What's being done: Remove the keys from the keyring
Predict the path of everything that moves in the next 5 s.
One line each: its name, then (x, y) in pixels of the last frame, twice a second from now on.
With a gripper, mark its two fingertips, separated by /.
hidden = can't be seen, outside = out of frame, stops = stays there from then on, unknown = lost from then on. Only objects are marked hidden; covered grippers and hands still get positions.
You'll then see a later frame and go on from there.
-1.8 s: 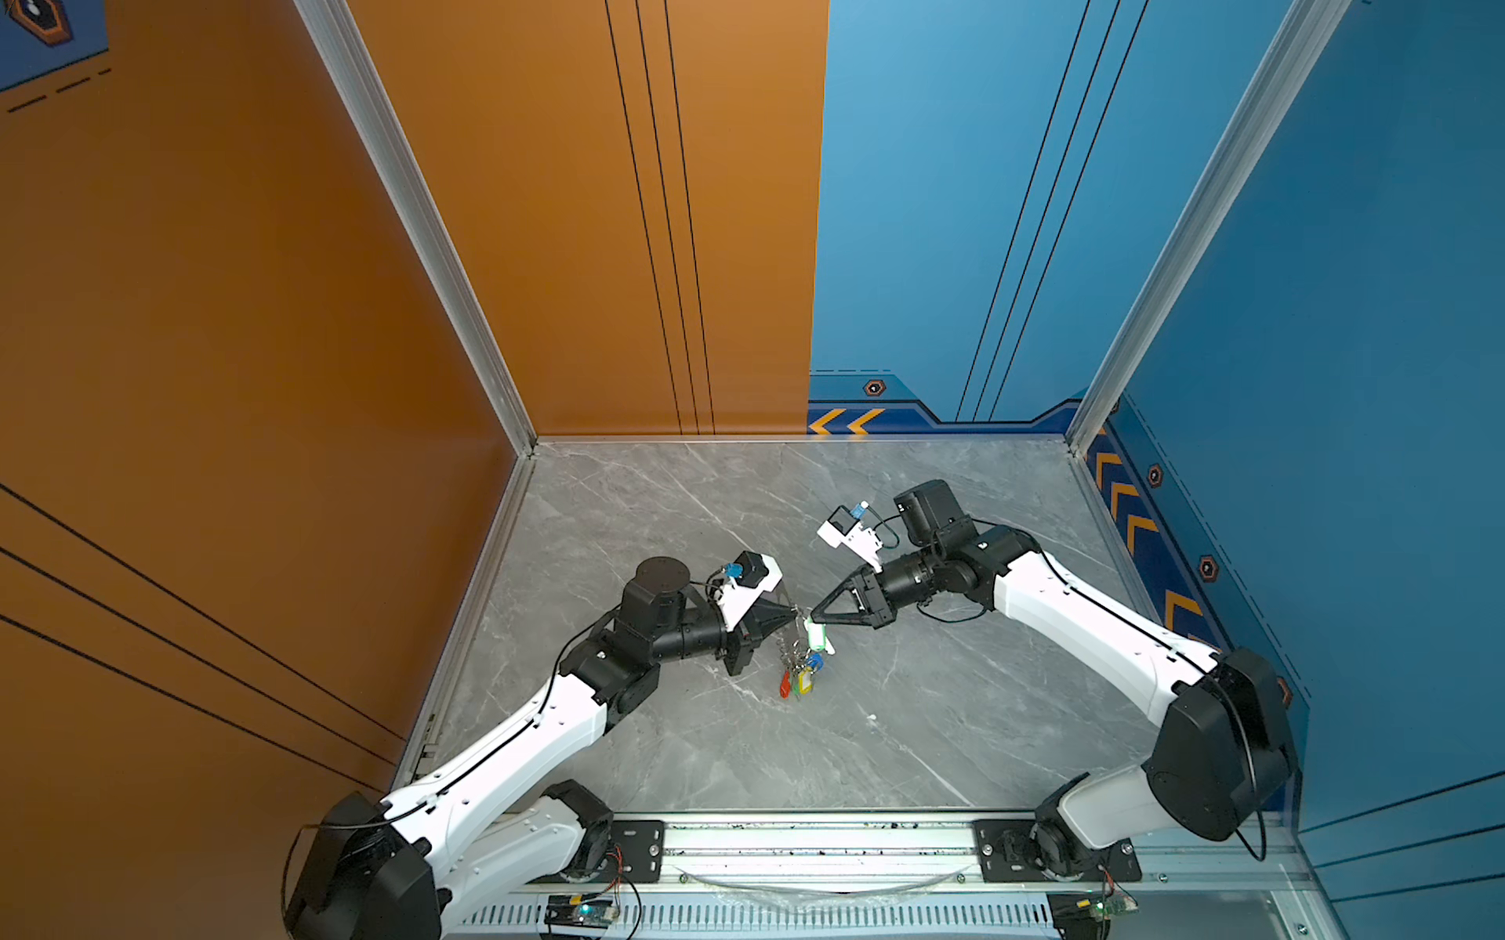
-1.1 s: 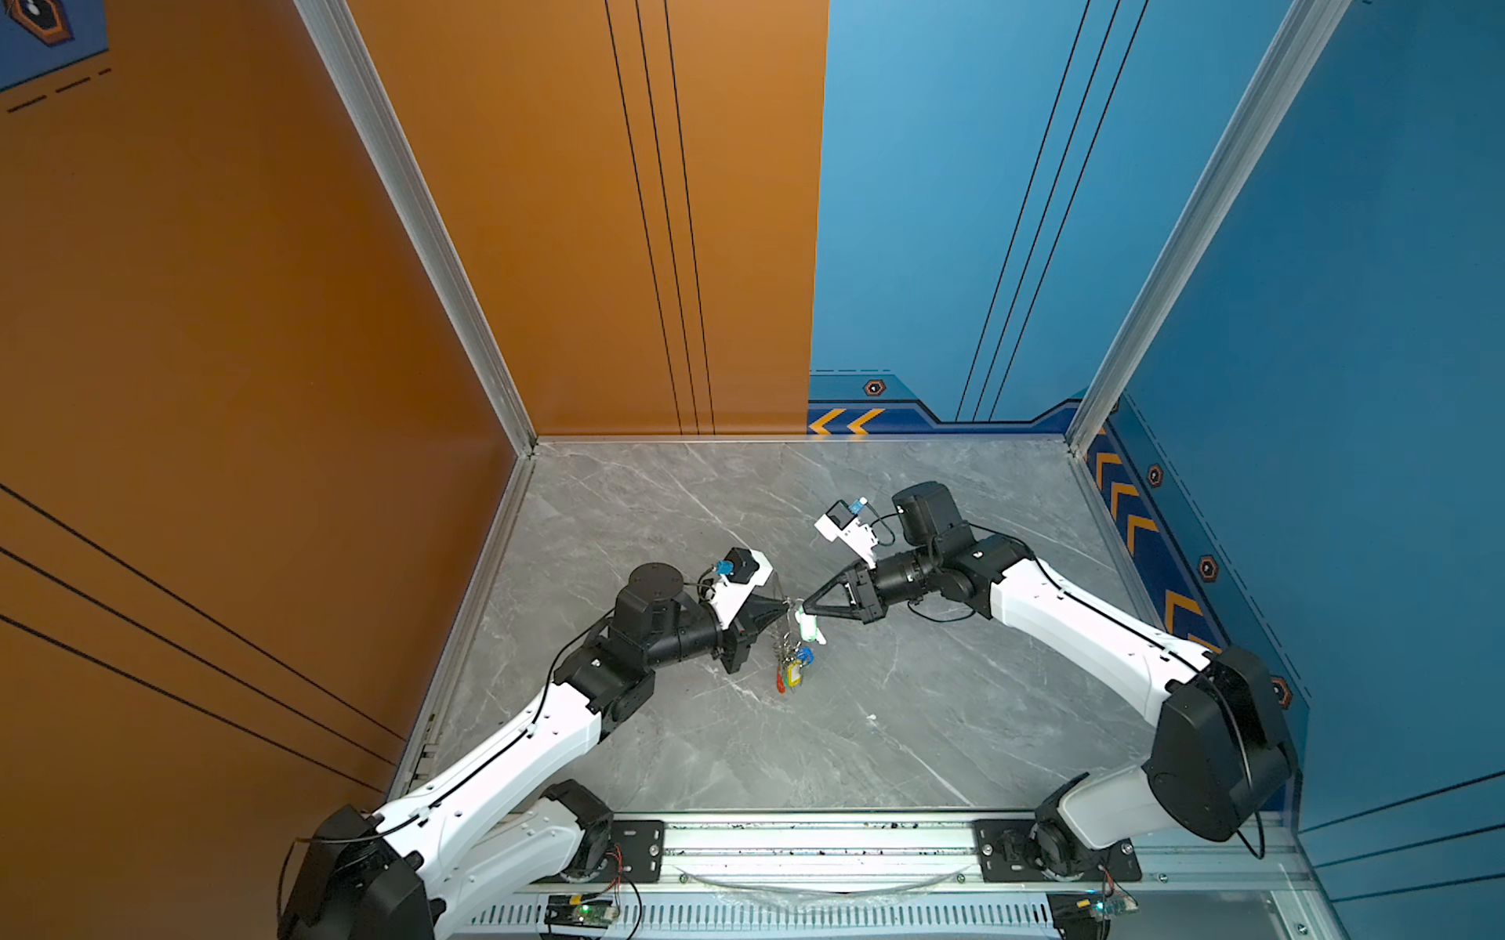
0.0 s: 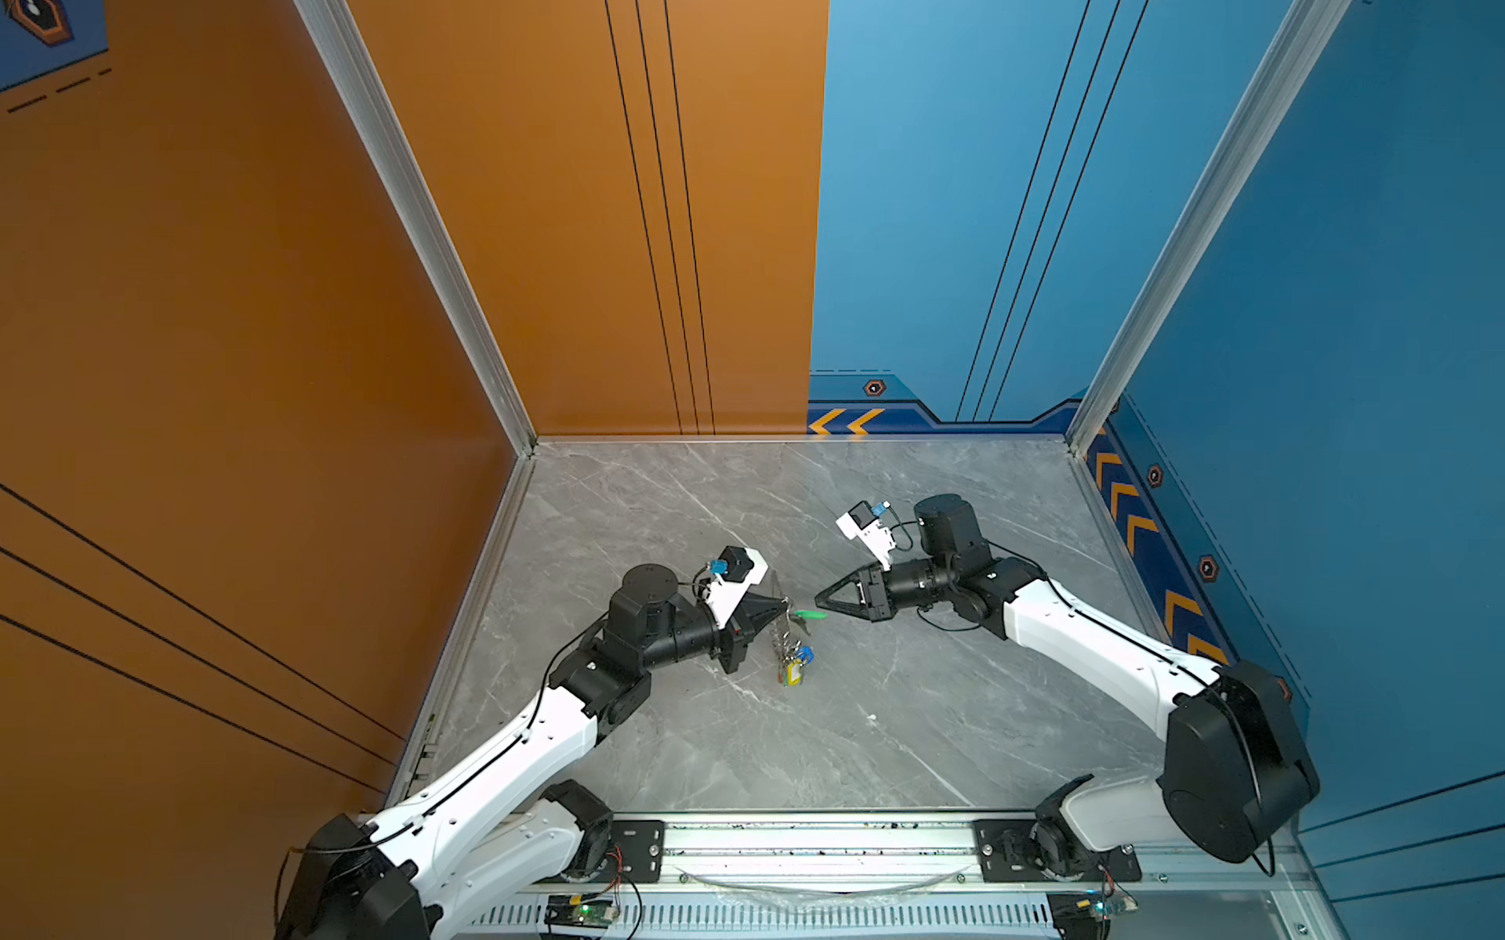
large metal keyring with colored keys: (788, 637) (799, 620) (795, 618) (797, 620) (791, 616) (789, 606) (796, 611) (803, 613) (803, 602) (814, 613) (799, 630)
robot's left gripper: (784, 604)/(785, 605) (800, 594)/(801, 594) (798, 586)/(798, 586) (798, 585)/(798, 585) (798, 584)/(798, 584) (796, 581)/(796, 582) (797, 582)/(797, 582) (801, 580)/(801, 580) (803, 577)/(803, 577) (811, 578)/(811, 578) (806, 592)/(806, 593)
robot's right gripper: (817, 601)/(820, 599) (820, 585)/(825, 581) (812, 594)/(814, 590) (806, 603)/(807, 598) (801, 595)/(801, 593) (805, 588)/(805, 588) (815, 580)/(815, 580) (811, 571)/(811, 571) (821, 565)/(821, 565) (825, 562)/(825, 562) (830, 551)/(830, 550)

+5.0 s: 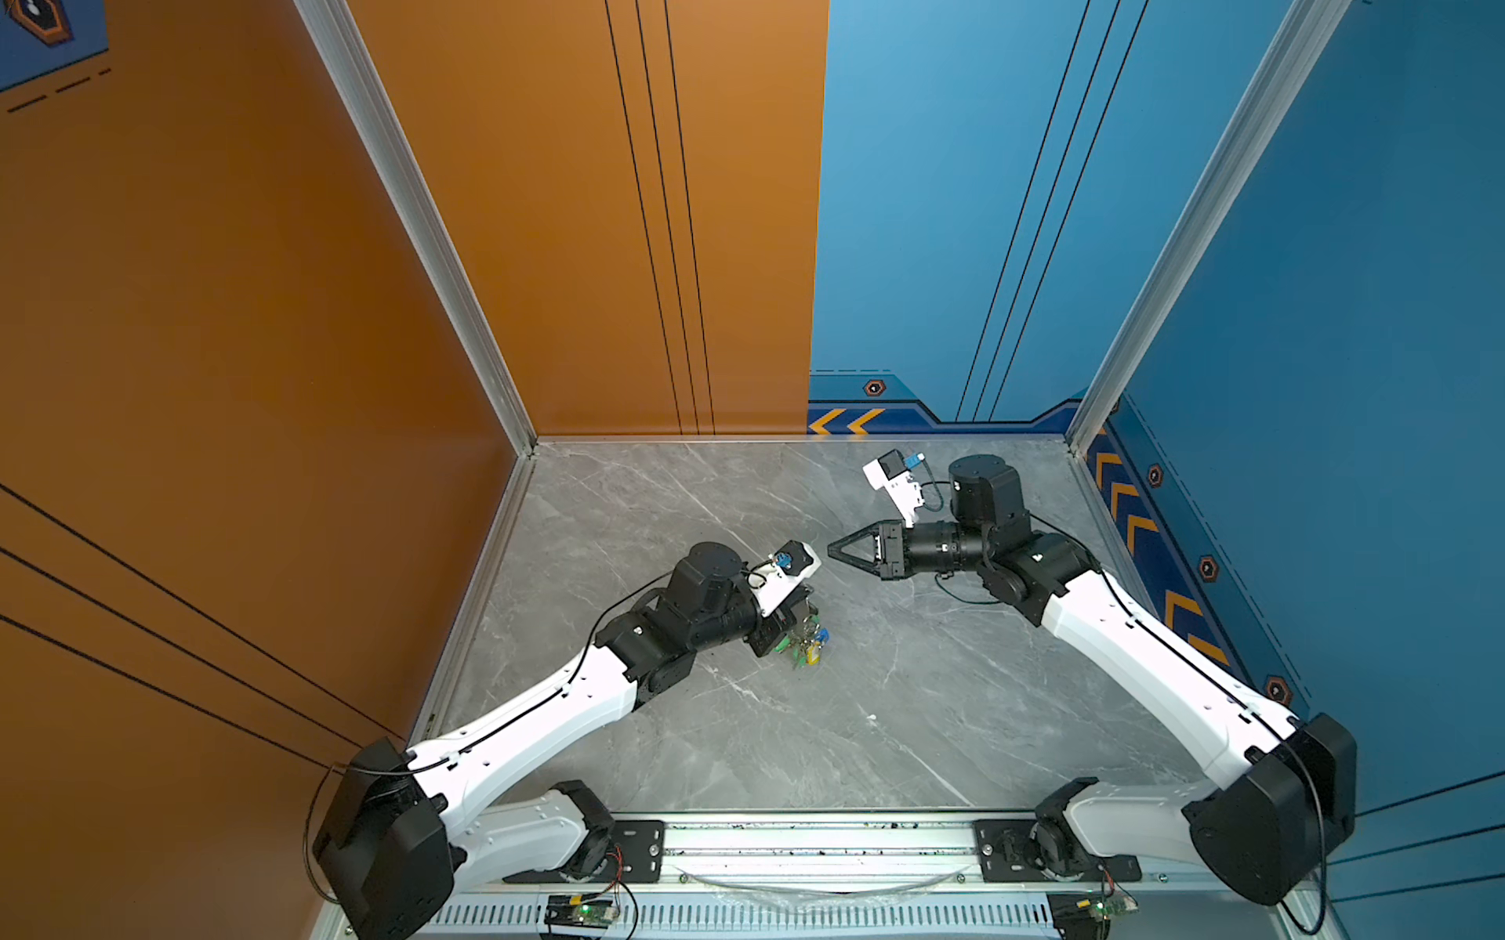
robot's right gripper: (830, 551)/(830, 550) (820, 611)/(826, 607) (805, 601)/(809, 595) (808, 602)/(812, 596) (795, 595)/(796, 590) (804, 599)/(805, 594) (804, 600)/(805, 597) (809, 588)/(809, 588) (819, 578)/(819, 578) (823, 573)/(824, 573) (827, 567)/(827, 567)

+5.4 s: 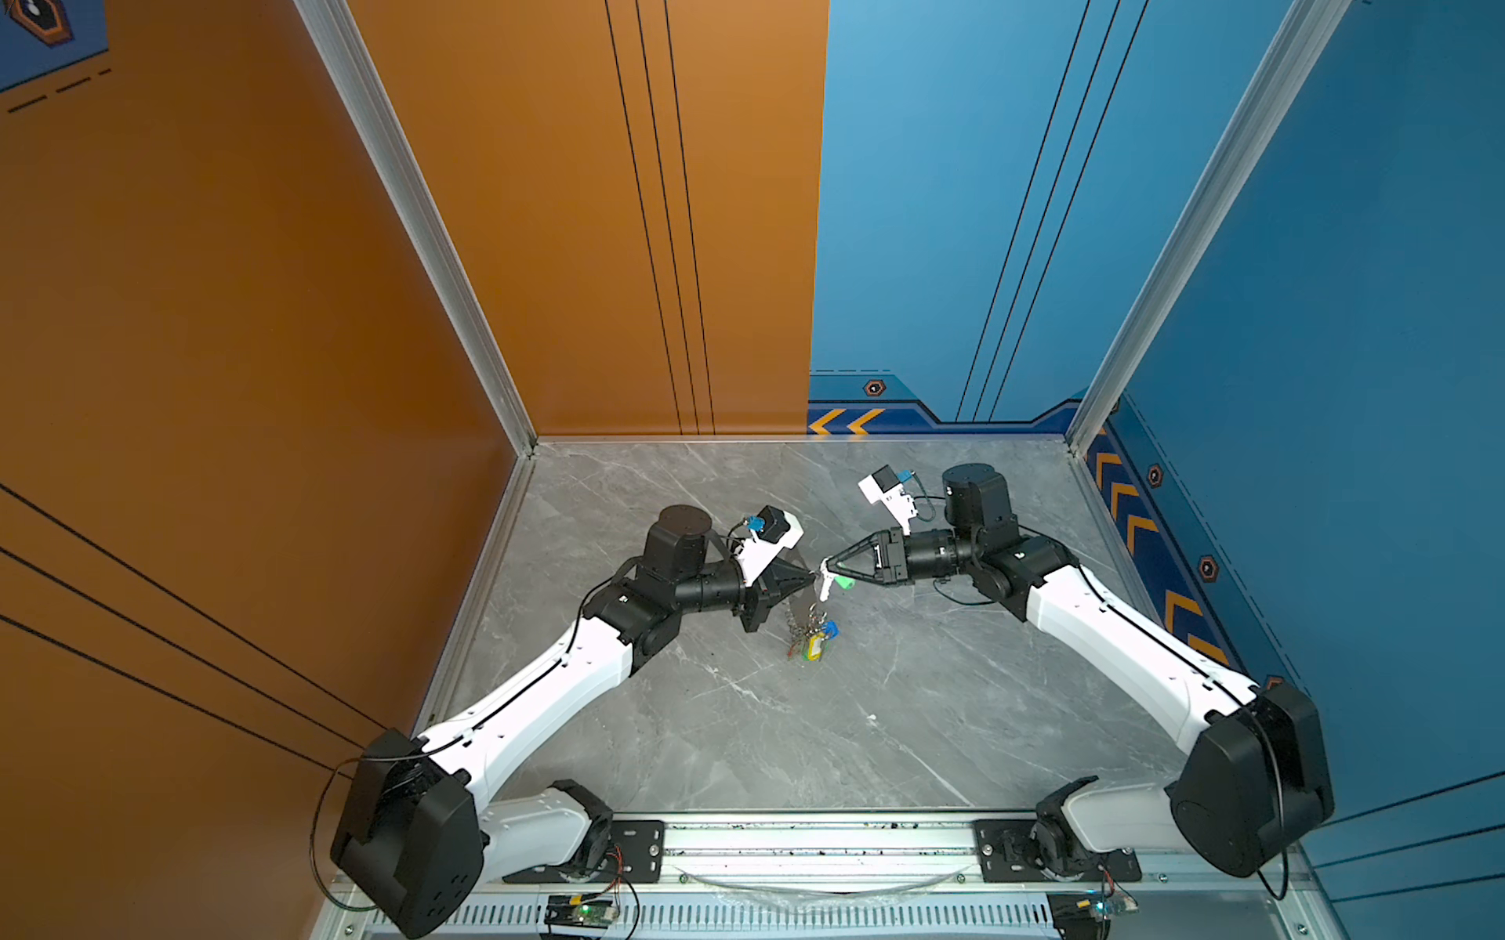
large metal keyring with colored keys: (809, 611) (820, 604) (818, 603) (818, 598) (811, 591) (800, 583) (801, 579) (794, 564) (806, 579) stops
robot's left gripper: (814, 581)/(814, 581) (816, 582)/(816, 582) (817, 577)/(817, 577) (814, 566)/(814, 566) (808, 551)/(808, 551) (802, 545)/(802, 545) (801, 543)/(801, 543) (793, 527)/(793, 527) (802, 540)/(802, 540) stops
robot's right gripper: (830, 563)/(831, 563) (835, 561)/(836, 561) (839, 561)/(839, 562) (841, 559)/(841, 559) (831, 563)/(831, 562) (818, 569)/(819, 569) (806, 574)/(807, 574) (836, 580)/(843, 577) (820, 521)/(826, 516) (806, 530)/(812, 526) (806, 536)/(809, 535)

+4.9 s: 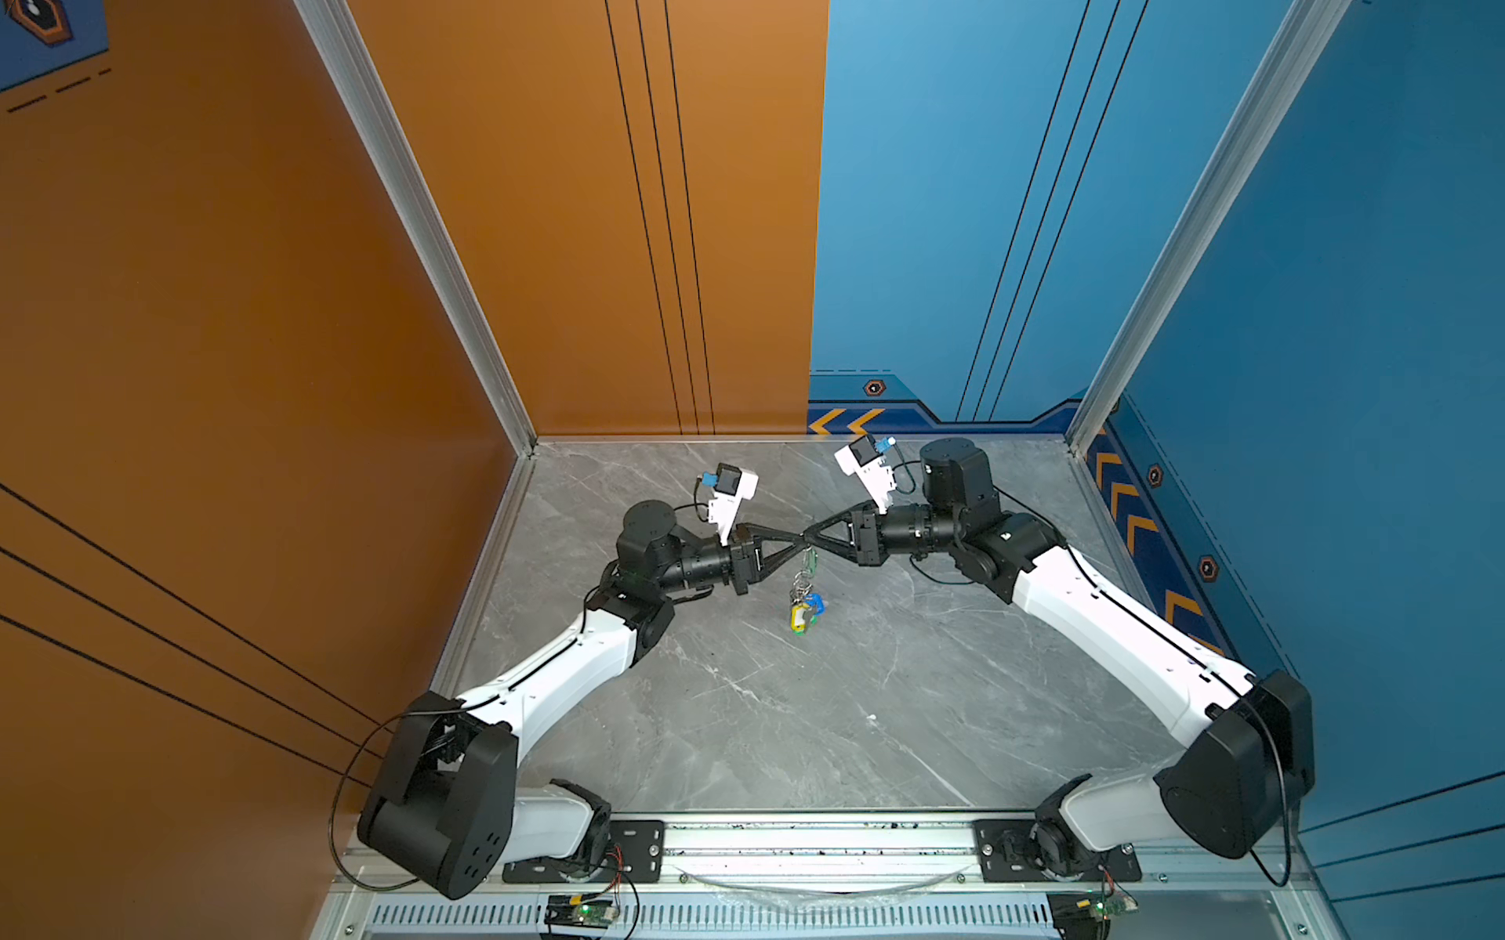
large metal keyring with colored keys: (804, 576) (803, 576) (805, 576) (824, 577) (833, 564) stops
robot's left gripper: (806, 541)/(806, 541) (805, 541)/(806, 541) (800, 535)/(805, 539) (781, 528)/(791, 538) (817, 576)/(834, 595) (827, 551)/(853, 561) (823, 527)/(850, 530) (823, 521)/(837, 524) (823, 525)/(845, 531) (827, 523)/(842, 527) (824, 513)/(837, 516)
robot's right gripper: (805, 536)/(808, 534) (807, 535)/(807, 535) (807, 536)/(807, 536) (824, 527)/(824, 527) (830, 524)/(831, 524) (830, 520)/(831, 520) (826, 510)/(827, 510) stops

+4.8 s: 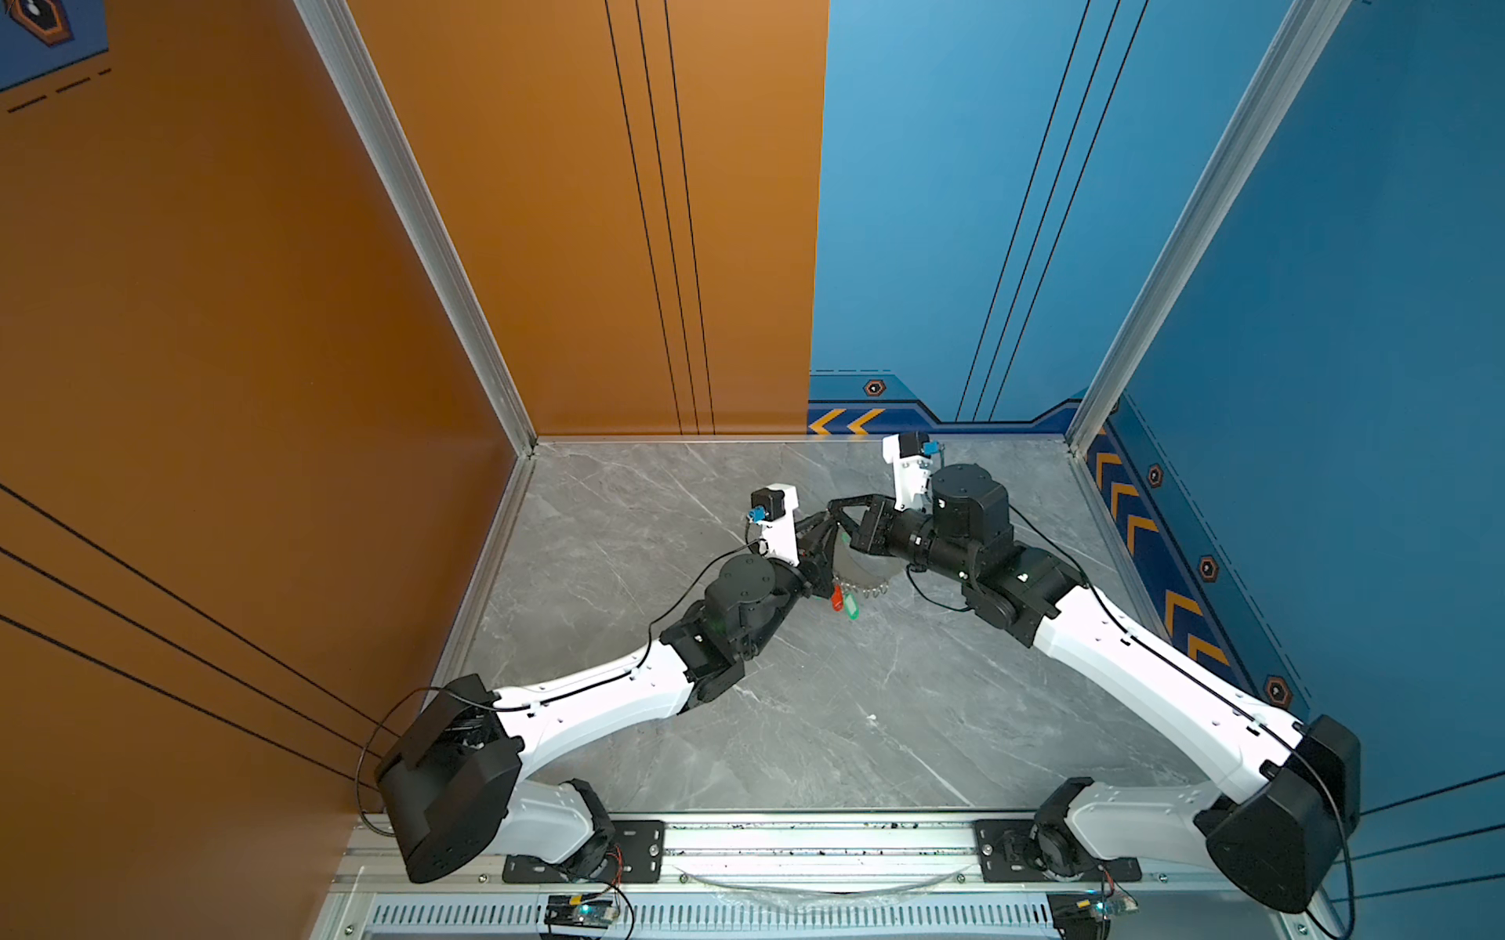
large metal keyring with colored keys: (861, 566) (839, 558) (851, 562) (850, 573) (841, 606) (855, 635) (836, 637) (818, 639) (811, 632) (854, 658) (831, 651)
robot's left gripper: (822, 515)/(836, 518) (834, 515)/(836, 516) (818, 518)/(819, 518) (825, 546)/(825, 546) (831, 576)/(832, 577) (825, 593)/(826, 594) (823, 591)/(824, 592) (822, 588)/(822, 591) (822, 578)/(823, 580) (829, 602)/(830, 602) (813, 591)/(814, 591)
robot's right gripper: (831, 505)/(832, 505) (830, 505)/(830, 505) (851, 486)/(851, 486) (852, 512)/(859, 512) (834, 556)/(844, 549) (820, 576)/(827, 568) (818, 579)/(819, 578) (818, 578)/(818, 578) (816, 564)/(816, 563) (814, 523)/(814, 523) (827, 591)/(833, 586)

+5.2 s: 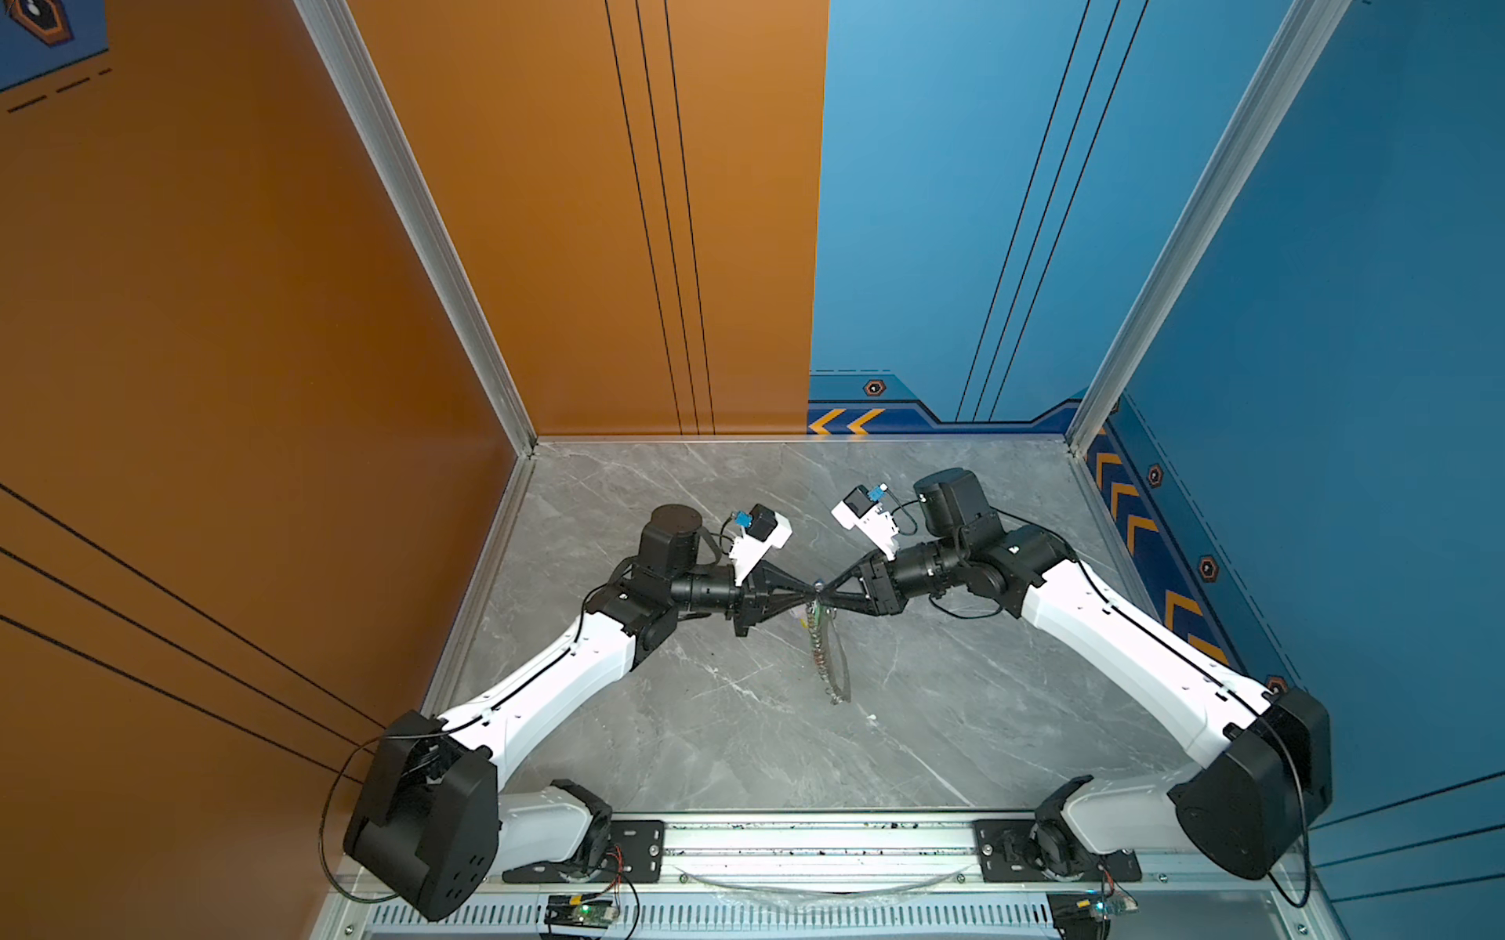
large metal keyring with colored keys: (828, 646) (809, 642) (823, 636) (831, 634) (818, 636) (827, 616) (825, 592) (827, 605) (837, 630) stops
robot's right gripper: (820, 599)/(826, 593) (819, 592)/(820, 592) (820, 586)/(820, 586) (824, 574)/(824, 574) (818, 579)/(818, 578) (810, 568)/(810, 567) (794, 562)/(794, 562) (805, 582)/(805, 581) (811, 587)/(816, 585) (826, 567)/(835, 561) (817, 600)/(826, 594)

